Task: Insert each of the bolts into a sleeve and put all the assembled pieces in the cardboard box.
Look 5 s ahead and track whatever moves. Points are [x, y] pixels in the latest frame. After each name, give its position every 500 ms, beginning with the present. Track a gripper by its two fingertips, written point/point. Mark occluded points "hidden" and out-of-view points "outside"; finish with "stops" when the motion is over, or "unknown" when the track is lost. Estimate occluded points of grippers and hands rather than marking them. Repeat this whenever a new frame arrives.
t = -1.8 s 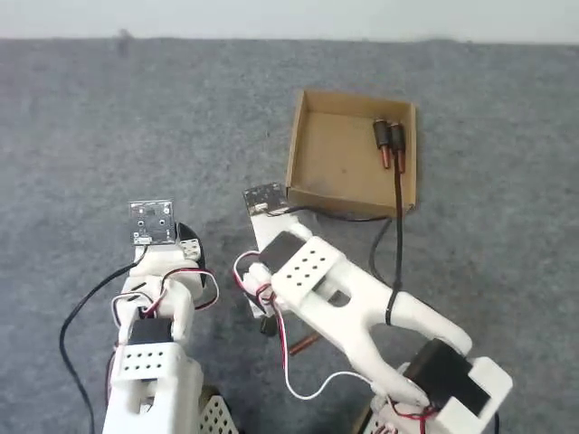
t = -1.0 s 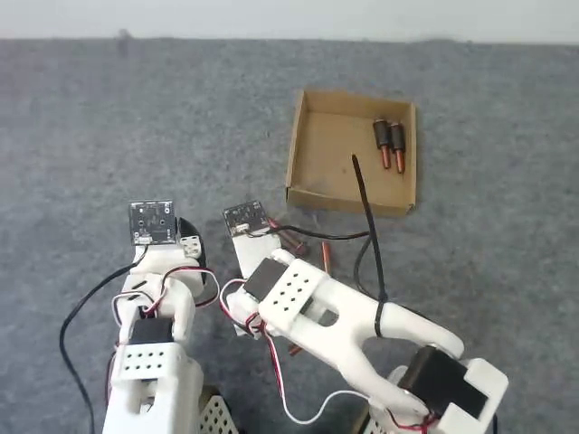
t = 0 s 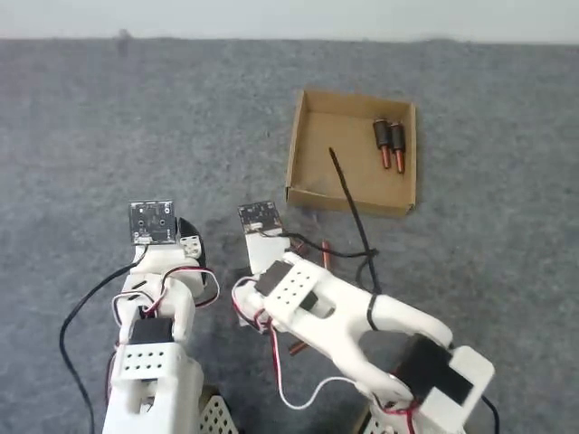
left gripper: [174, 220]/[179, 218] [174, 220]/[179, 218] [174, 220]/[179, 218] [174, 220]/[179, 218] [174, 220]/[179, 218] [176, 221]/[181, 219] [189, 227]/[196, 226] [216, 242]/[224, 243] [243, 257]/[253, 261] [272, 283]/[286, 293] [302, 312]/[319, 330]
right gripper: [261, 324]/[285, 317] [266, 326]/[285, 319] [266, 329]/[284, 322] [265, 333]/[283, 326] [294, 303]/[311, 298] [397, 245]/[415, 246] [441, 254]/[458, 258] [447, 251]/[464, 255] [453, 249]/[470, 253] stops

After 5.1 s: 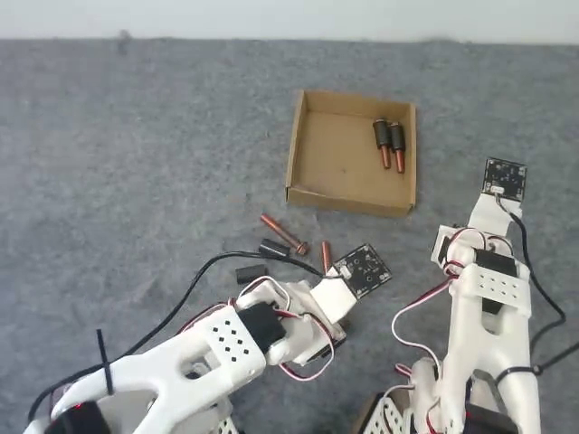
black sleeve: hidden hidden hidden hidden hidden hidden hidden [442, 167] [403, 146] [381, 153] [351, 174]
copper bolt: hidden hidden hidden hidden hidden hidden [247, 233] [193, 223] [193, 225] [191, 223] [187, 221]
left gripper: [308, 318]/[326, 337] [310, 319]/[327, 339] [312, 321]/[327, 342] [317, 325]/[327, 340] [318, 326]/[325, 336] [285, 288]/[294, 294] [241, 231]/[252, 232] [186, 222]/[198, 220] [186, 223]/[198, 222] [185, 221]/[197, 219] [181, 219]/[193, 217]
right gripper: [454, 249]/[471, 252] [454, 249]/[471, 252] [454, 249]/[471, 252] [454, 249]/[471, 252] [454, 249]/[471, 252] [445, 241]/[462, 244] [433, 228]/[451, 230] [434, 165]/[451, 166] [394, 146]/[412, 146] [371, 154]/[390, 151] [342, 175]/[361, 171]

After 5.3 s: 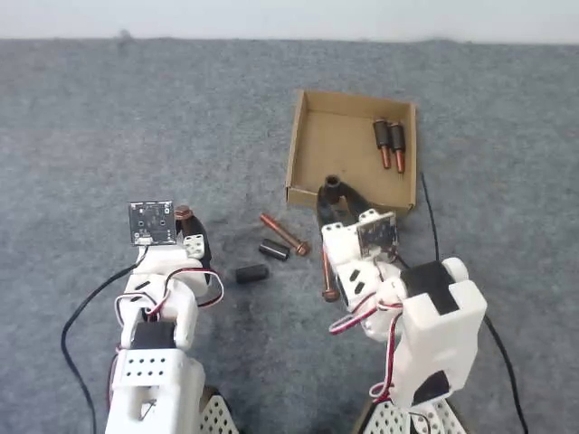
black sleeve: [332, 188] [325, 218] [312, 225] [298, 233] [287, 242] [282, 246] [282, 247] [282, 248] stops
copper bolt: [185, 221] [185, 221] [185, 221] [185, 221] [185, 220] [182, 206] [187, 175] [211, 167] [234, 179] [258, 191] [267, 196]
left gripper: [178, 218]/[190, 216] [178, 218]/[190, 216] [178, 218]/[190, 216] [178, 218]/[190, 216] [177, 218]/[189, 216] [174, 203]/[187, 201] [179, 173]/[193, 171] [203, 164]/[218, 162] [226, 175]/[242, 175] [249, 187]/[265, 188] [259, 192]/[275, 193]
right gripper: [323, 189]/[342, 184] [315, 218]/[334, 212] [302, 227]/[321, 220] [289, 236]/[307, 228] [278, 244]/[295, 235] [274, 248]/[291, 238] [274, 248]/[291, 238] [274, 249]/[291, 239] [273, 251]/[290, 241] stops

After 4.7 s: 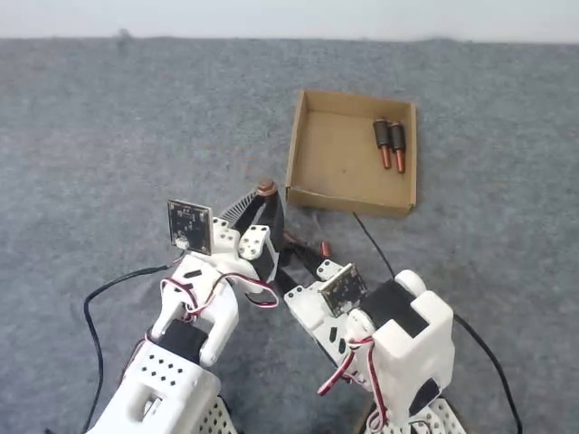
copper bolt: [267, 195] [268, 196] [268, 196] [266, 194] [263, 200] [263, 205] [265, 207] [267, 210] [268, 217] [272, 228] [277, 233]
left gripper: [259, 192]/[274, 193] [259, 192]/[275, 193] [260, 192]/[275, 193] [257, 190]/[273, 191] [254, 196]/[270, 197] [254, 201]/[271, 203] [256, 204]/[273, 205] [258, 207]/[274, 208] [259, 214]/[276, 216] [264, 225]/[280, 228] [267, 229]/[288, 233]

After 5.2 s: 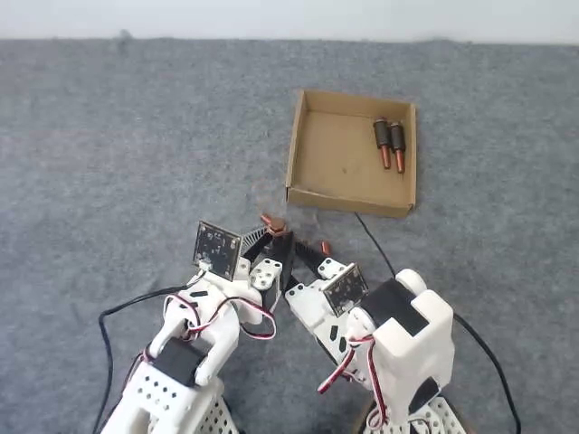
black sleeve: hidden hidden [283, 247] [283, 247] [283, 248] [283, 248] [297, 237] [331, 208] [366, 180] [400, 152] hidden
copper bolt: [278, 233] [280, 234] [282, 238] [282, 242] [282, 242] [282, 242] [297, 231] [332, 204] [366, 176] [400, 148] hidden
left gripper: [268, 229]/[290, 233] [269, 229]/[292, 234] [271, 226]/[293, 230] [251, 209]/[272, 209] [227, 201]/[248, 200] [210, 212]/[231, 210] [195, 231]/[210, 229] [185, 230]/[191, 230] [178, 230]/[184, 230] [172, 230]/[178, 230] [171, 231]/[176, 231]
right gripper: [273, 252]/[290, 241] [274, 250]/[292, 240] [275, 249]/[293, 239] [275, 249]/[293, 239] [275, 249]/[293, 239] [275, 249]/[293, 239] [288, 237]/[307, 228] [322, 209]/[342, 202] [356, 181]/[376, 176] [390, 153]/[409, 151] [391, 149]/[409, 146]

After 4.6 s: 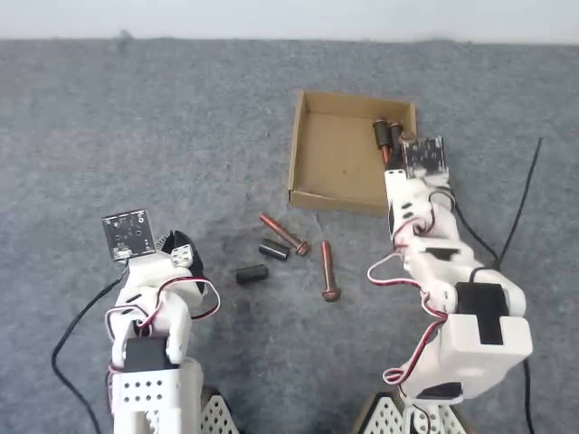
black sleeve: [407, 146] hidden hidden [356, 156] [344, 160] stops
copper bolt: [407, 143] hidden hidden [359, 164] [349, 168] stops
copper bolt in black sleeve: [383, 143] [383, 144] [384, 144] hidden [368, 146] [359, 149] [354, 151] stops
right gripper: [397, 147]/[416, 146] [389, 149]/[408, 147] [381, 150]/[399, 148] [368, 153]/[392, 149] [368, 141]/[396, 137] [370, 138]/[399, 133] [358, 183]/[386, 177] [321, 239]/[346, 226] [295, 270]/[317, 253] [283, 271]/[304, 253] [274, 266]/[293, 247]

